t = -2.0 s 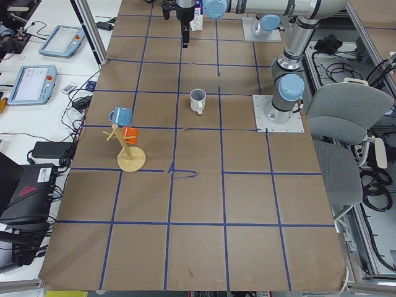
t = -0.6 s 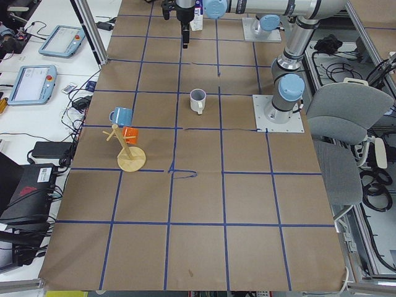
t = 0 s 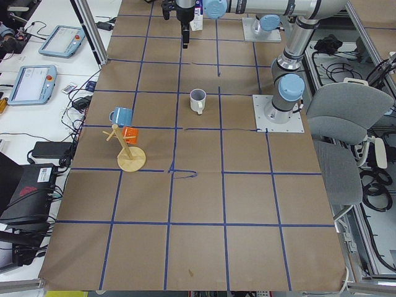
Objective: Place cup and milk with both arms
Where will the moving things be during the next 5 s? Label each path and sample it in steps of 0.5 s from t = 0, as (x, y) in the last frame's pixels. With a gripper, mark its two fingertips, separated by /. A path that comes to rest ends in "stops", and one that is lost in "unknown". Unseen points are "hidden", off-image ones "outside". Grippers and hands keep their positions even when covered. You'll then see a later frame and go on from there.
white mug: (198, 101) (198, 101) (198, 101) (198, 101) (198, 101) (198, 101) (196, 99) (193, 95) (184, 81) (173, 64) (166, 55)
right gripper: (186, 48)/(186, 45) (188, 51)/(188, 47) (190, 53)/(190, 50) (192, 57)/(192, 54) (195, 74)/(195, 70) (198, 90)/(198, 86) (197, 94)/(197, 91) (193, 88)/(193, 85) (184, 73)/(184, 71) (173, 57)/(173, 54) (166, 47)/(166, 45)

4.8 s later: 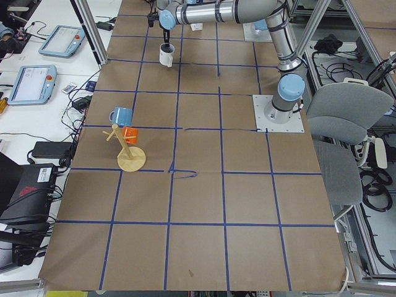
blue and white milk carton: (196, 15) (191, 13) (187, 11) (182, 11) (175, 19) (167, 28) (164, 33) (163, 37) stops
right gripper: (167, 48)/(167, 45) (166, 47)/(166, 44) (164, 46)/(164, 43) (165, 45)/(165, 41) (176, 42)/(175, 38) (184, 47)/(183, 43) (186, 51)/(186, 47) stops
left gripper: (196, 3)/(196, 1) outside outside outside (175, 7)/(175, 4) (167, 18)/(167, 14) (164, 23)/(164, 19) (163, 26)/(163, 22) (162, 27)/(162, 23) (162, 27)/(162, 24) (163, 18)/(163, 13)

